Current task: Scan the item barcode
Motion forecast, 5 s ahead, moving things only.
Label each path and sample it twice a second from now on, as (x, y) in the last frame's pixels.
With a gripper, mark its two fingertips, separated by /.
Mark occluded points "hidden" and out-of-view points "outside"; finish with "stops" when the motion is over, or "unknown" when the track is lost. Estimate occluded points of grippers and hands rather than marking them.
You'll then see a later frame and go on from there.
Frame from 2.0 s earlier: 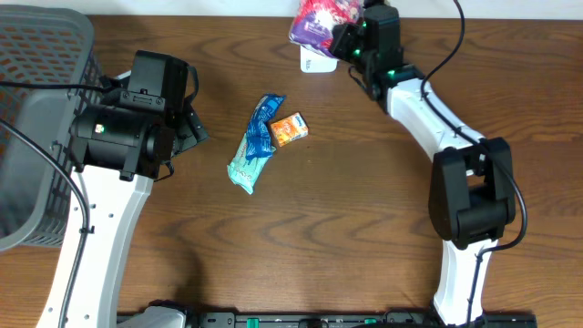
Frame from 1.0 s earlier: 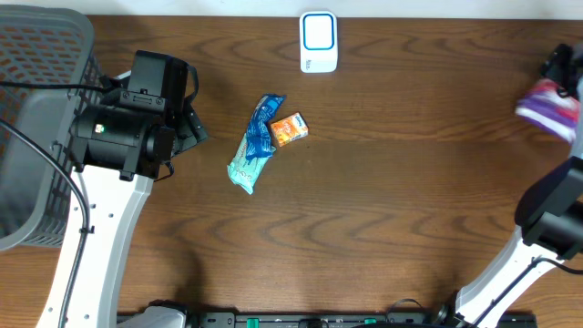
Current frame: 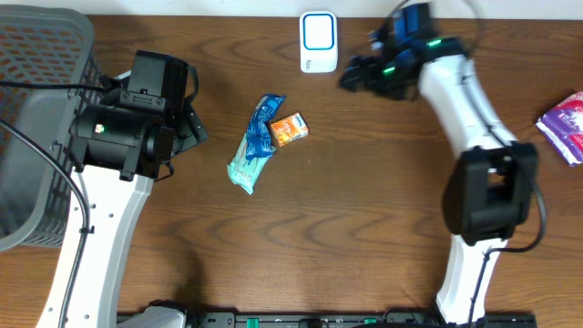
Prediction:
small orange box: (289, 129) (289, 130) (288, 131) (290, 131) (289, 132) (290, 143) (294, 164) (297, 172) stops
right gripper: (342, 78)/(346, 86) (285, 108)/(291, 119) (305, 138)/(307, 149) (303, 90)/(312, 107) (300, 108)/(306, 121) (300, 126)/(304, 137) (300, 134)/(306, 146) (294, 136)/(308, 149) (298, 159)/(309, 167) (300, 166)/(307, 172) (298, 160)/(303, 167)

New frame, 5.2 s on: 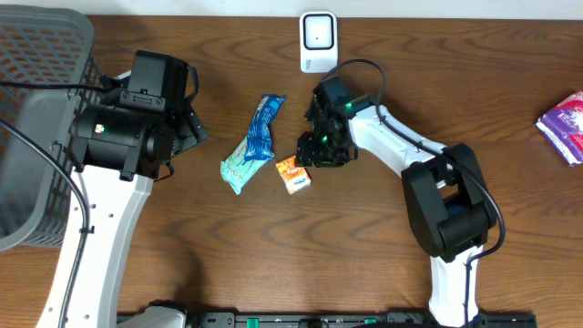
small orange box: (293, 174) (291, 177) (290, 180) (302, 155) (303, 130) (325, 93) (320, 93) (328, 56) (336, 43) hidden hidden
right gripper: (297, 157)/(302, 165) (291, 163)/(294, 171) (291, 170)/(294, 177) (305, 148)/(308, 152) (305, 123)/(307, 128) (327, 87)/(328, 91) (322, 87)/(322, 91) (331, 54)/(332, 57) (336, 37)/(338, 41) (334, 25)/(339, 28) (379, 39)/(384, 43)

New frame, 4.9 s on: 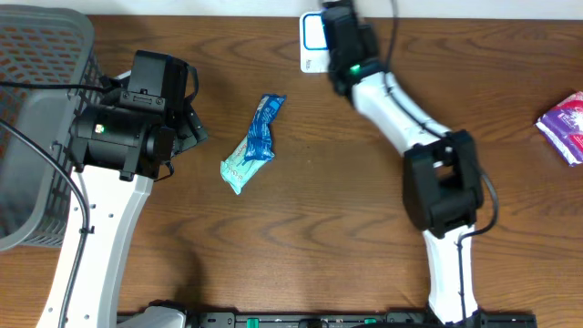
blue Oreo packet: (262, 128) (262, 128) (262, 128) (262, 128) (262, 128) (262, 128) (268, 130) (296, 139) (324, 148) (330, 151) (330, 152)
right gripper: (357, 33)/(363, 36) (466, 63)/(471, 68) (498, 78)/(505, 92) (449, 69)/(454, 79) (343, 82)/(348, 91) (267, 108)/(271, 123) (259, 135)/(268, 144) (296, 146)/(304, 152) (332, 153)/(341, 158) (322, 129)/(328, 141) (322, 138)/(327, 147)

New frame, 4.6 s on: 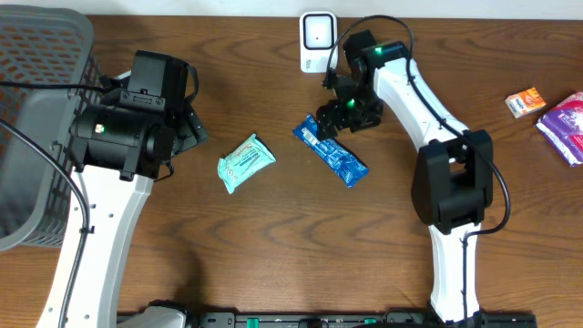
blue Oreo packet: (331, 151) (330, 152) (338, 146) (358, 128) (354, 130) hidden (337, 139) (338, 138) (337, 138) (328, 146) (328, 149)
right gripper: (318, 123)/(322, 137) (324, 141)/(329, 149) (333, 145)/(339, 149) (348, 129)/(356, 130) (338, 136)/(347, 134) (317, 150)/(328, 150) (299, 146)/(321, 146) (322, 110)/(339, 115) (332, 125)/(339, 134) (322, 137)/(329, 146) (318, 113)/(329, 122)

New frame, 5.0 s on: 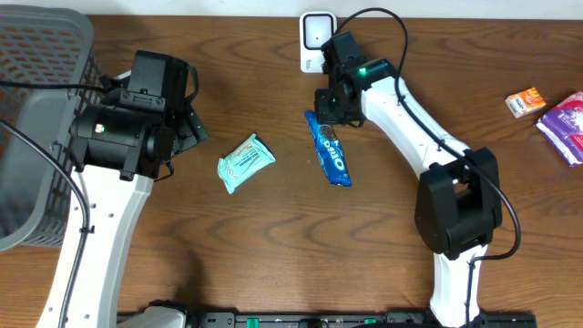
right gripper: (318, 113)/(329, 122) (317, 112)/(328, 120) (316, 111)/(328, 118) (321, 112)/(331, 121) (324, 117)/(332, 128) (323, 140)/(335, 146) (320, 173)/(340, 170) (317, 162)/(336, 161) (315, 149)/(332, 150) (316, 141)/(330, 146) (321, 142)/(329, 151)

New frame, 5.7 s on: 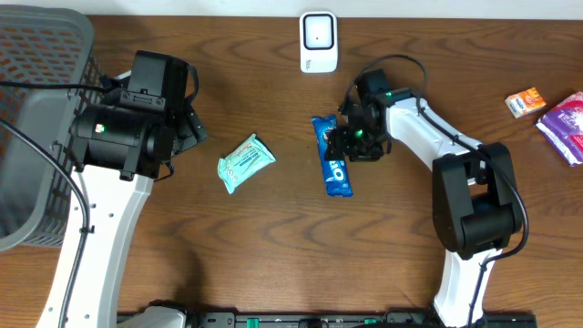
blue Oreo packet: (332, 156) (326, 154) (320, 126) (319, 67) (317, 44) (353, 57) (452, 77) (508, 109) (509, 131) (514, 146) (519, 160)
right gripper: (327, 144)/(329, 158) (325, 149)/(325, 158) (319, 121)/(320, 128) (315, 60)/(318, 67) (313, 42)/(316, 49) (349, 51)/(353, 58) (446, 67)/(451, 74) (489, 87)/(497, 93) (477, 92)/(487, 99) (478, 114)/(490, 121) (478, 136)/(492, 143)

